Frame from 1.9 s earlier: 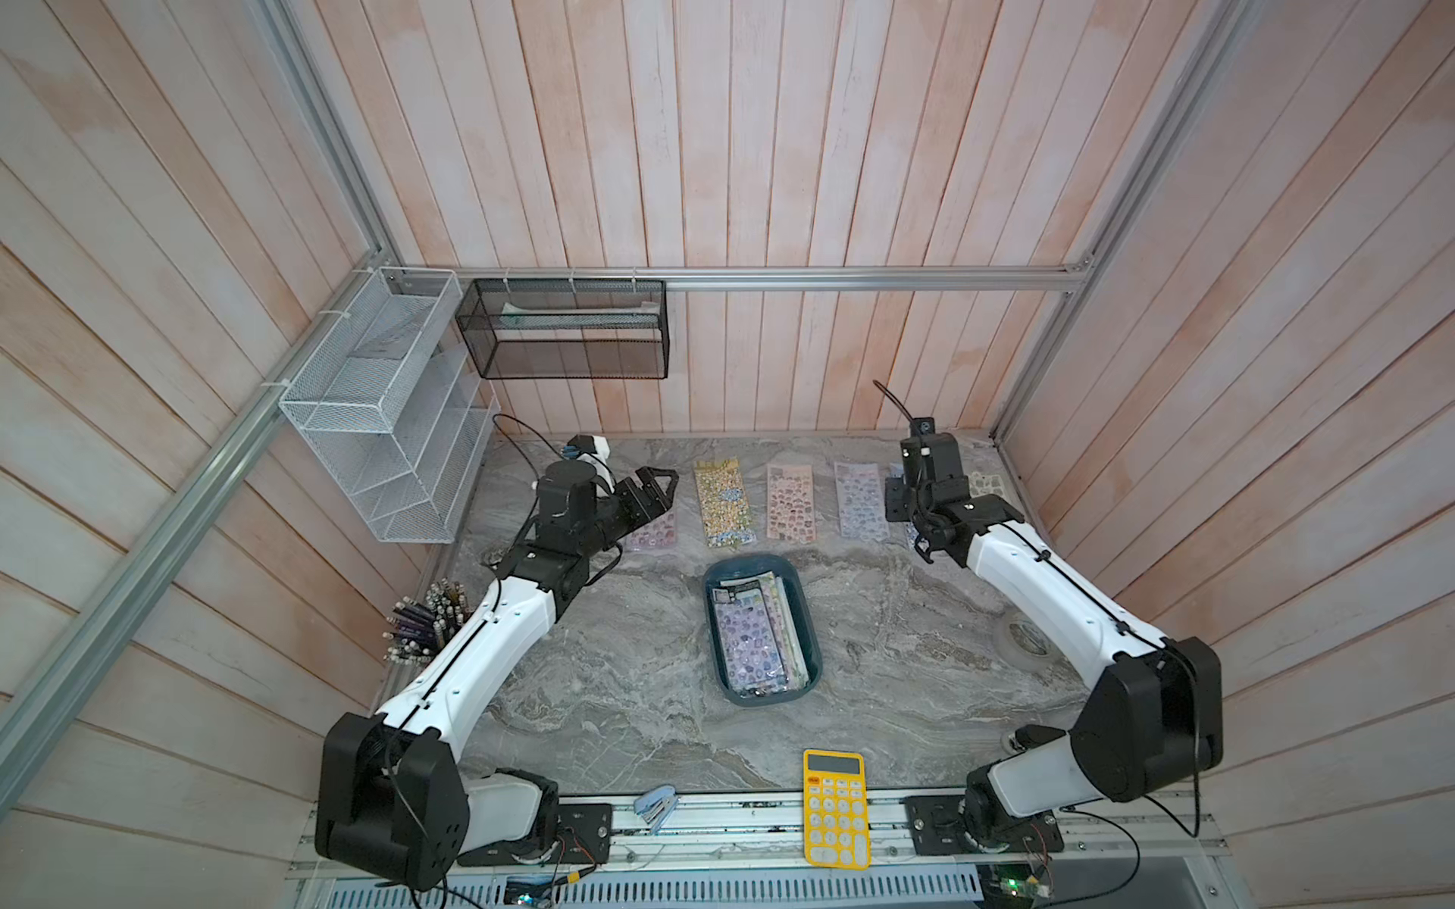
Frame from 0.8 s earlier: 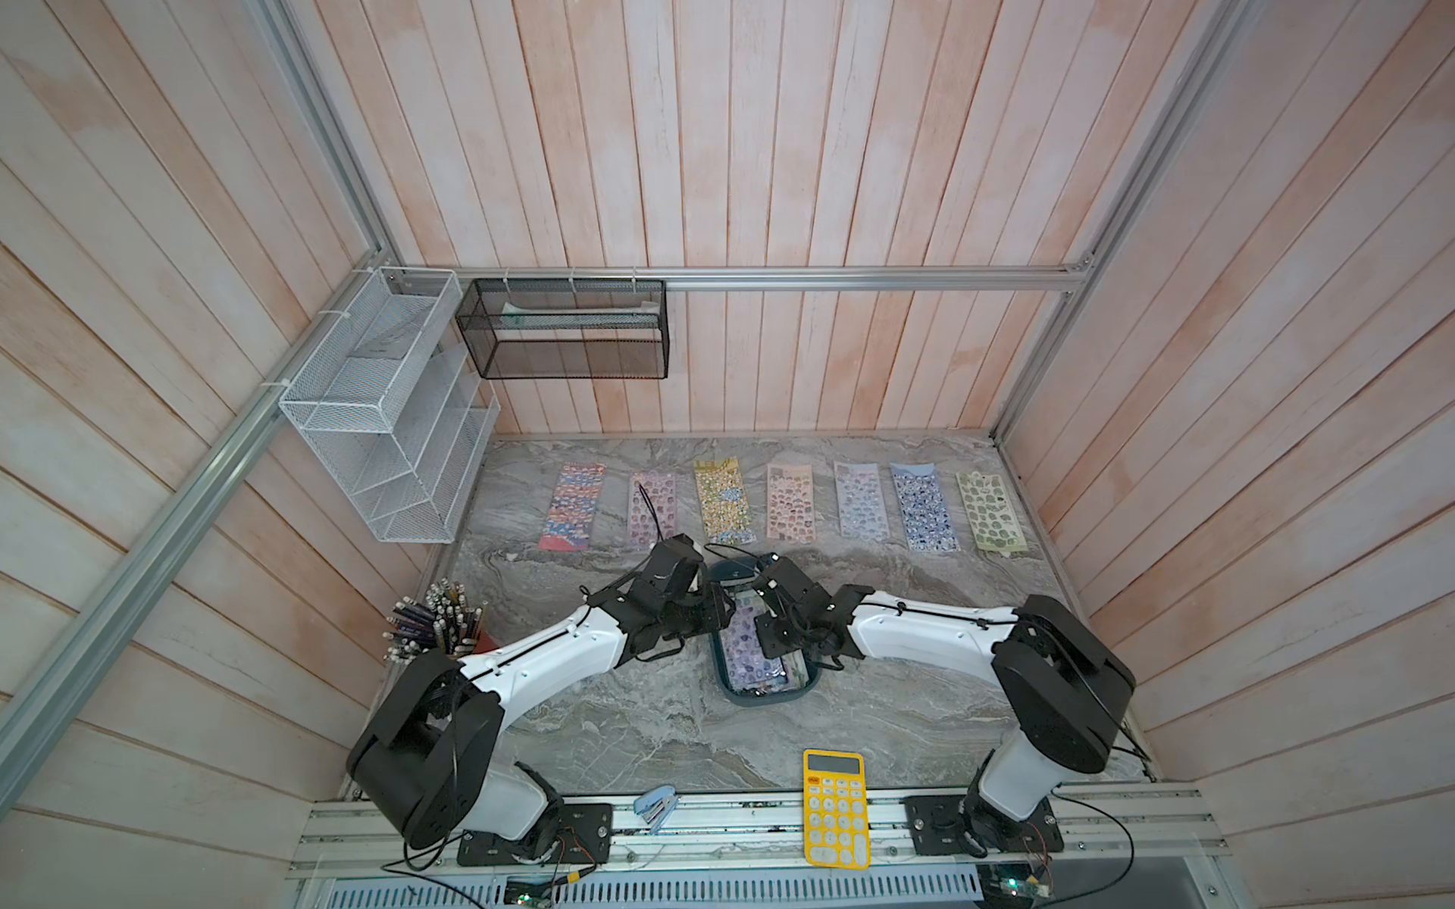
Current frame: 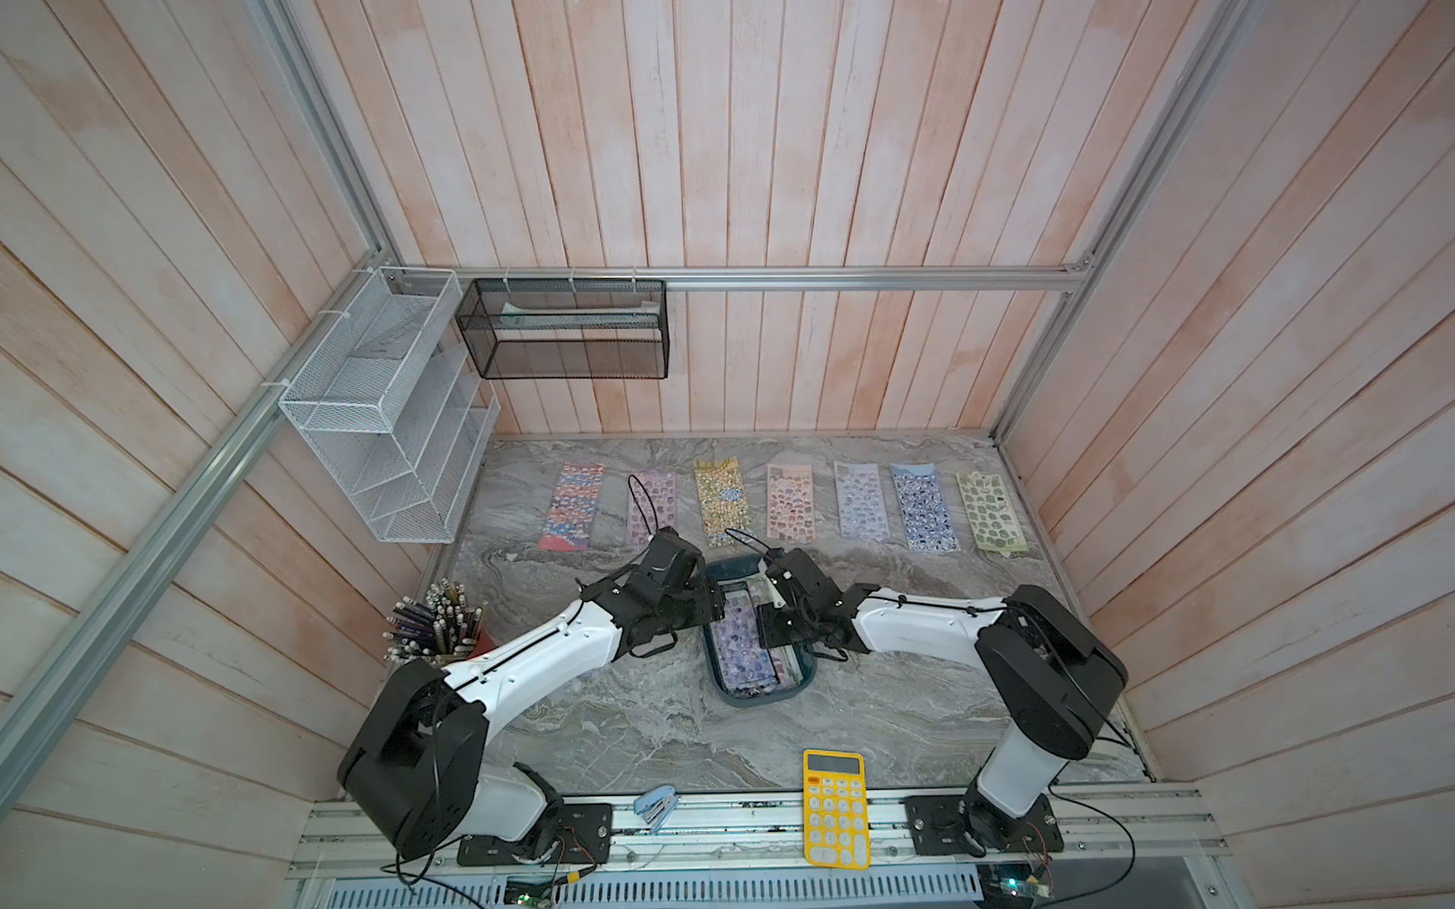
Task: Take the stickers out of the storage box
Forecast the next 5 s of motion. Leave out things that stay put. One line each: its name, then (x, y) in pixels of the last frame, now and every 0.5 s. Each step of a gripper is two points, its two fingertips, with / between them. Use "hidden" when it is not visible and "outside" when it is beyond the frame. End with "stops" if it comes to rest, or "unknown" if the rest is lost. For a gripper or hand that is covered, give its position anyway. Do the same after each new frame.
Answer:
teal storage box: (755, 629) (757, 629) (764, 629) (780, 636) (784, 634) (779, 634) stops
purple sticker sheet: (739, 636) (741, 636) (747, 636) (762, 639) (768, 639) (758, 642) (747, 646) stops
robot's left gripper: (686, 608)/(724, 598) (707, 620)/(711, 619) (715, 614)/(719, 613) (731, 622)/(734, 620) (733, 621)/(736, 620) (730, 620)/(734, 619) (712, 603)/(744, 591) (715, 577)/(730, 572) (708, 587)/(724, 584) stops
robot's right gripper: (760, 626)/(761, 625) (760, 623)/(761, 623) (758, 618)/(759, 618) (765, 612)/(772, 611) (762, 610)/(771, 609) (748, 624)/(749, 624) (739, 629)/(739, 629) (733, 639)/(733, 639) stops

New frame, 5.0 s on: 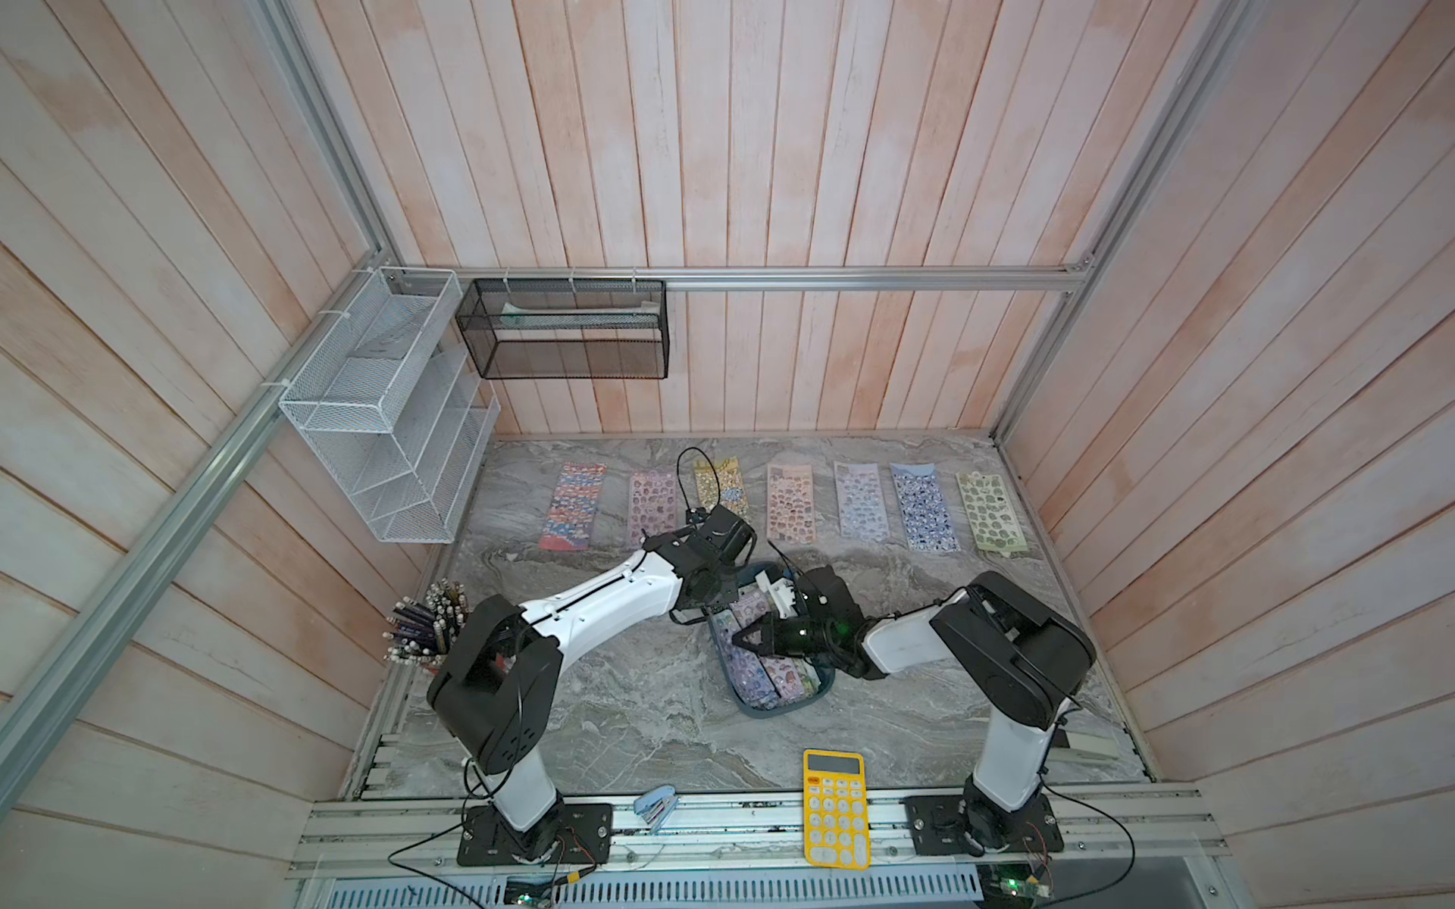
purple sticker sheet: (743, 650) (743, 650) (749, 650) (753, 620) (749, 565) (753, 530) (760, 533) (756, 527) (758, 520) (750, 522) (698, 531)
robot's left gripper: (705, 589)/(715, 588) (708, 594)/(717, 593) (715, 597)/(716, 597) (751, 540)/(752, 540) (765, 499)/(766, 499) (752, 461)/(753, 461) (760, 461)/(761, 461) (732, 470)/(765, 469) (725, 512)/(750, 517) (742, 520)/(743, 520) (685, 516)/(686, 516)
robot's right gripper: (734, 641)/(734, 641) (734, 641)/(734, 641) (738, 640)/(739, 640) (778, 578)/(779, 578) (834, 544)/(840, 543) (801, 554)/(809, 542) (771, 548)/(775, 539) (771, 540)/(772, 540) (770, 525)/(771, 524) (773, 531)/(775, 528) (798, 505)/(816, 491)

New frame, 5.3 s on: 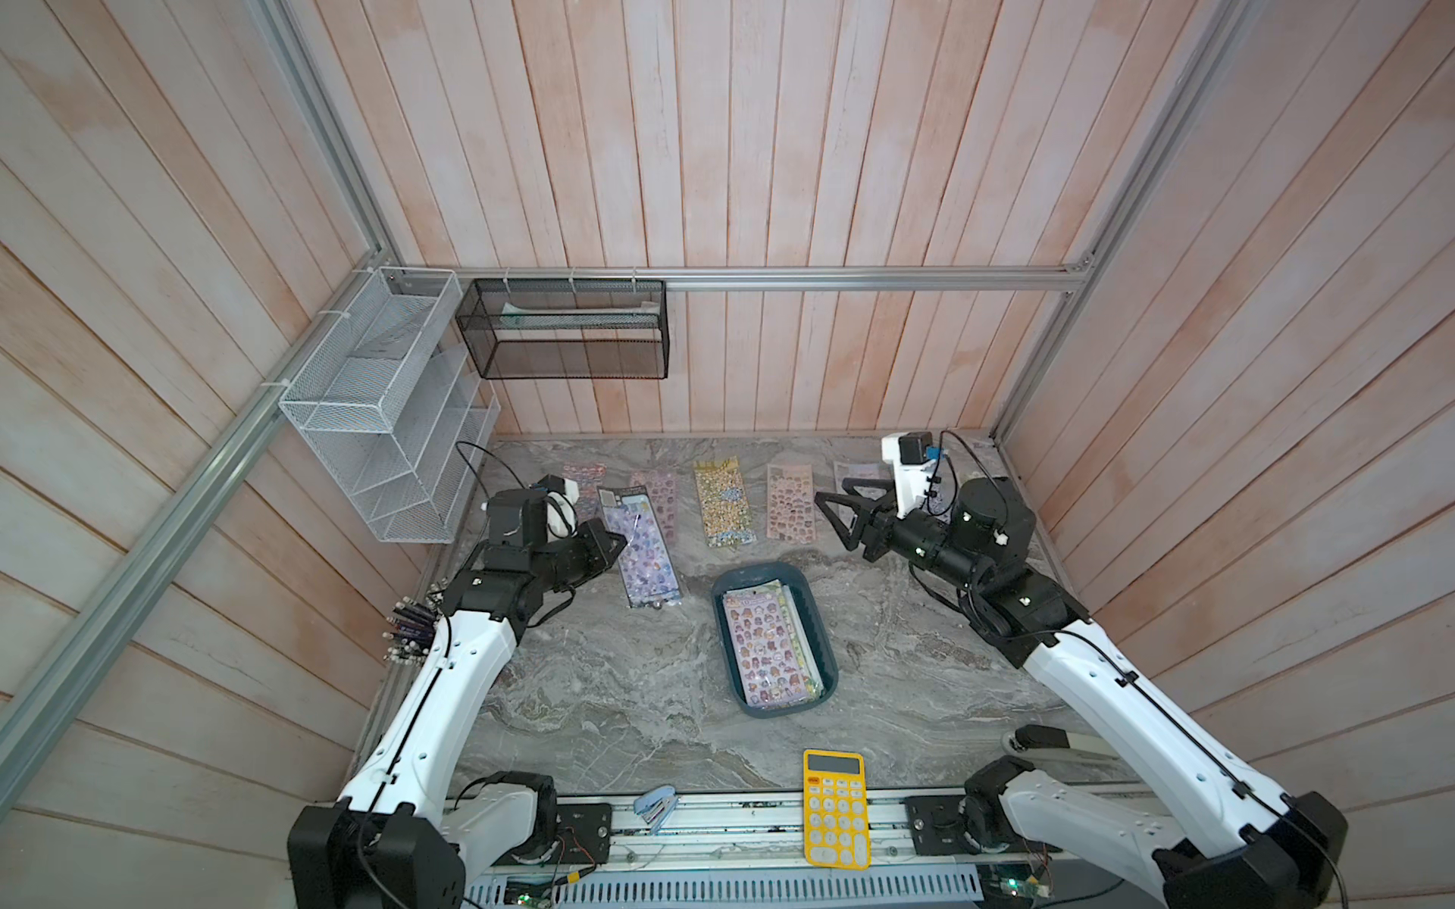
purple sticker sheet: (641, 548) (609, 610) (597, 623) (589, 625) (588, 626) (589, 627) (587, 624) (583, 618) stops
robot's left gripper: (624, 542)/(625, 541) (589, 607)/(591, 606) (575, 624)/(577, 623) (567, 623)/(573, 621) (560, 615)/(588, 613) (593, 627)/(626, 622) (601, 637)/(622, 632) (588, 635)/(608, 628) (601, 589)/(635, 580) (622, 608)/(638, 604) (620, 611)/(624, 609)
robot's right gripper: (818, 495)/(842, 483) (825, 497)/(852, 488) (829, 498)/(858, 490) (832, 506)/(861, 498) (832, 507)/(861, 499) (829, 509)/(857, 501) (823, 512)/(851, 504) (820, 513)/(847, 505) (802, 521)/(849, 507) (799, 535)/(818, 529) (800, 543)/(801, 543)

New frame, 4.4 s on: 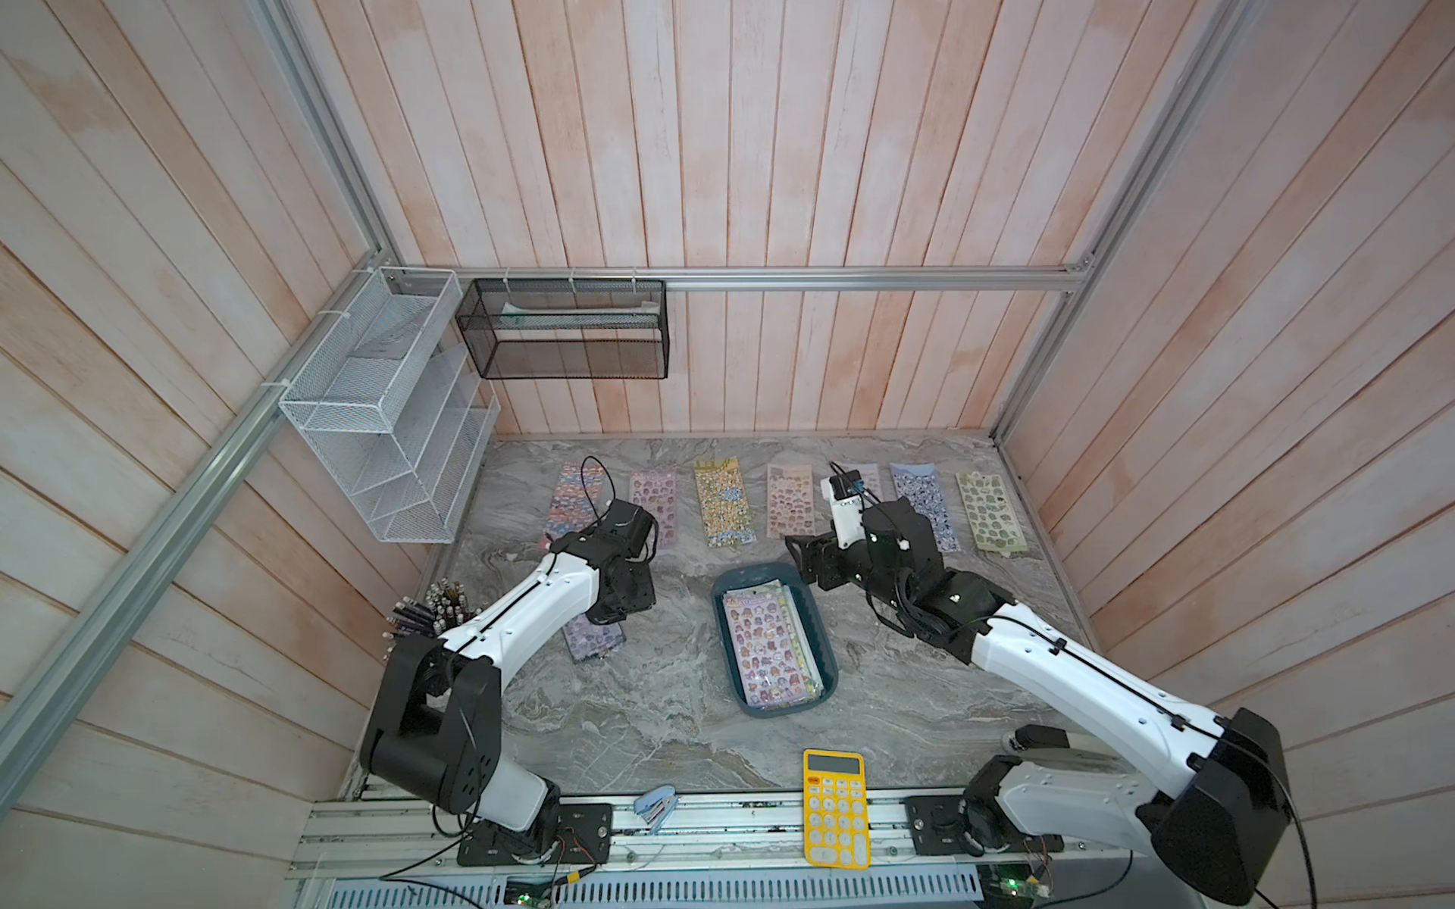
robot's left gripper: (617, 605)/(640, 599) (625, 607)/(629, 606) (600, 620)/(604, 618) (598, 617)/(603, 615) (587, 596)/(597, 591) (613, 592)/(634, 584) (695, 624)/(727, 617) (728, 639)/(731, 638) (739, 634)/(742, 633) (733, 633)/(763, 627) (736, 620)/(753, 617)
robot's right gripper: (788, 539)/(830, 525) (801, 542)/(801, 542) (795, 550)/(796, 549) (793, 550)/(794, 550) (793, 550)/(794, 550) (788, 565)/(789, 565) (776, 623)/(777, 623) (776, 624)/(776, 624) (752, 637)/(753, 637) (753, 636)/(754, 636) (749, 648)/(750, 648)

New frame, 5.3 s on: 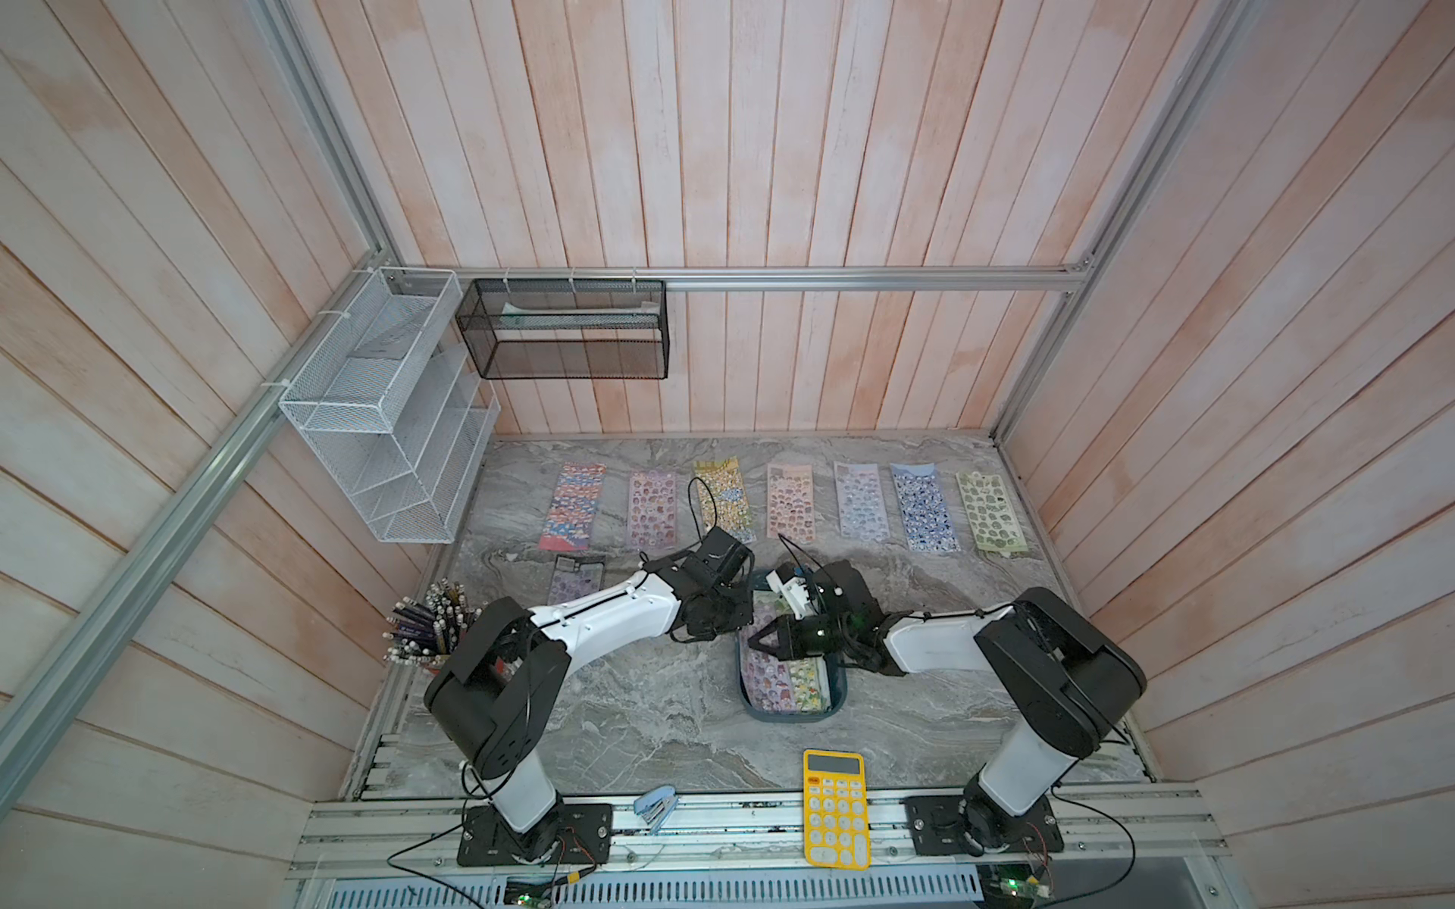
pink sticker sheet: (764, 648) (768, 650) (768, 650) (757, 648) (755, 648) (755, 648) (756, 649) (758, 651) (761, 652) (767, 642) (764, 598)
robot's left gripper: (740, 619)/(743, 618) (740, 618)/(743, 617) (740, 618)/(743, 617) (725, 607)/(751, 601) (738, 602)/(747, 600) (735, 601)/(755, 599) (735, 607)/(746, 606) (733, 610)/(756, 609) (751, 607)/(753, 607) (755, 602)/(756, 602) (743, 538)/(744, 537)
robot's right gripper: (750, 642)/(750, 642) (785, 595)/(789, 594) (761, 636)/(769, 635) (748, 637)/(753, 638) (749, 638)/(754, 639) (750, 640)/(755, 641) (751, 641)/(757, 641) (753, 641)/(758, 641) (755, 639)/(760, 639) (772, 609)/(781, 608) (803, 570)/(825, 562)

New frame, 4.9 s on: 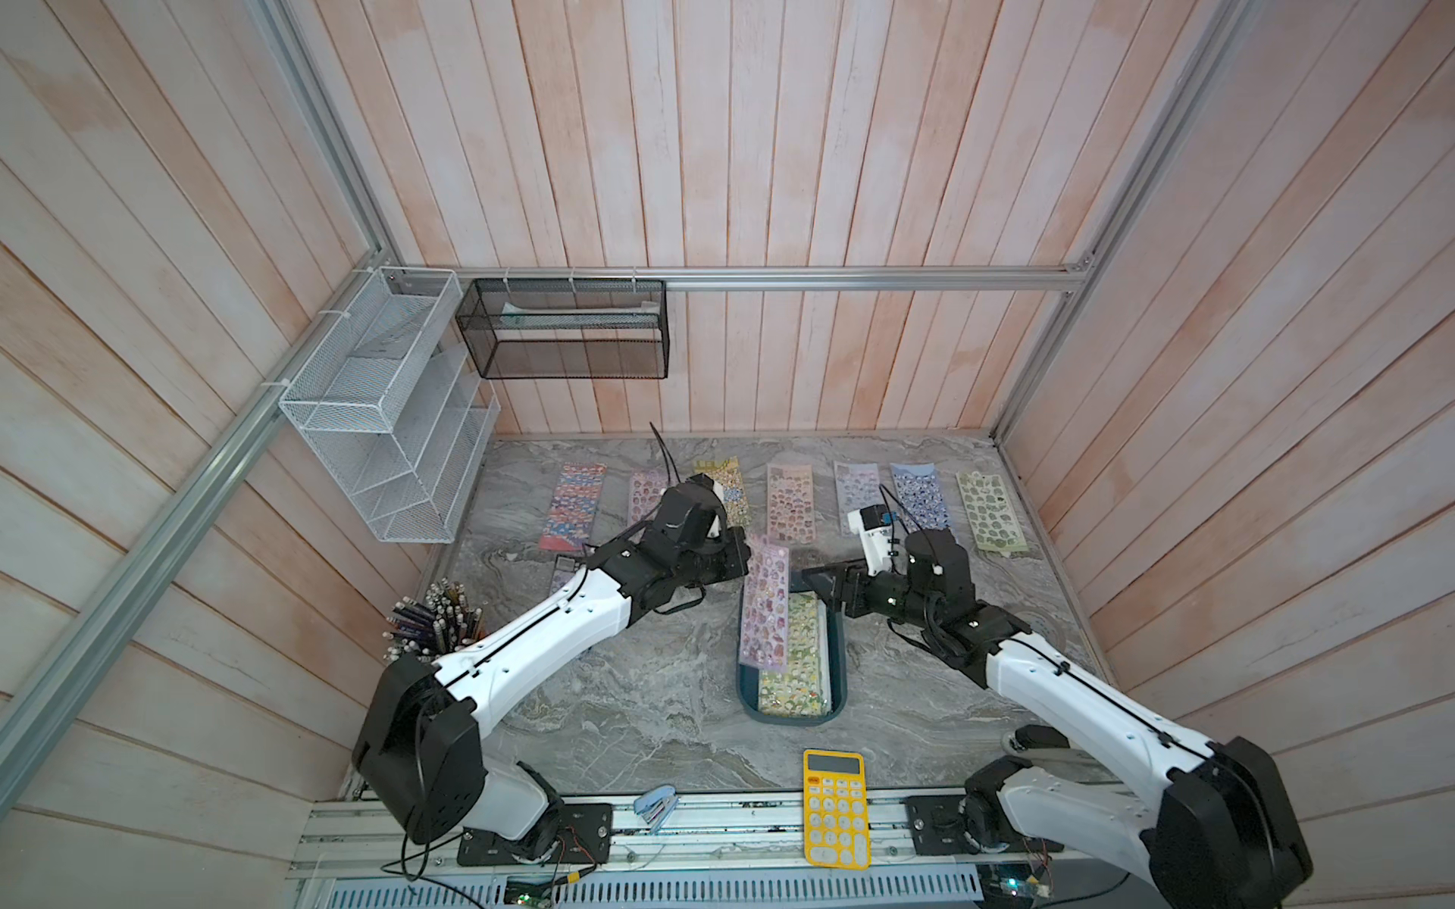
pink sticker sheet: (764, 602) (767, 582) (769, 562) (772, 548) (757, 542) (692, 550) (651, 596) (645, 613) stops
robot's left gripper: (748, 553)/(749, 552) (744, 507)/(745, 507) (745, 509)/(746, 508) (743, 529)/(766, 526) (762, 534)/(764, 534) (672, 529)/(673, 529) (638, 594)/(640, 593) (637, 600)/(638, 599) (629, 606)/(639, 603) (622, 606)/(646, 603) (660, 602)/(680, 601)
robot's right gripper: (803, 574)/(824, 570) (794, 564)/(807, 556) (789, 555)/(789, 555) (788, 549)/(788, 549) (788, 547)/(797, 540) (827, 527)/(867, 515) (857, 529)/(907, 516) (853, 535)/(904, 523) stops

